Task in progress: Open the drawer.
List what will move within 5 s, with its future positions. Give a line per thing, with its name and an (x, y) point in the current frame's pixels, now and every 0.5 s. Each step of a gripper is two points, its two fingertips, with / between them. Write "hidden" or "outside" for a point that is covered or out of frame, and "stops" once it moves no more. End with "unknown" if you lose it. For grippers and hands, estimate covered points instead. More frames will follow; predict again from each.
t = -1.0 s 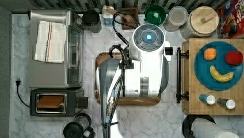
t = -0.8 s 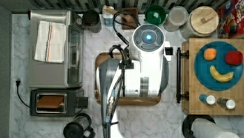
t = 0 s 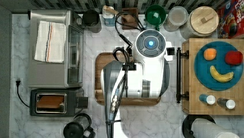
wooden drawer with black handle: (211, 76) (211, 76) (211, 76) (211, 76) (211, 76) (211, 76) (211, 76) (211, 76) (210, 76) (203, 76) (192, 76)
gripper: (150, 66)/(134, 54) (155, 68)/(137, 62) (168, 64)/(149, 64) (181, 66)/(163, 65) (188, 61)/(169, 60) (185, 68)/(168, 68) (183, 73)/(167, 73) (182, 75)/(166, 75) (181, 75)/(165, 74) (177, 72)/(161, 72) (163, 71)/(148, 71)

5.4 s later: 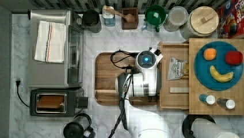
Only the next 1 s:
wooden drawer with black handle: (183, 76) (180, 76) (176, 76)
gripper: (152, 70)/(137, 71) (145, 70)/(130, 70) (144, 70)/(129, 69)

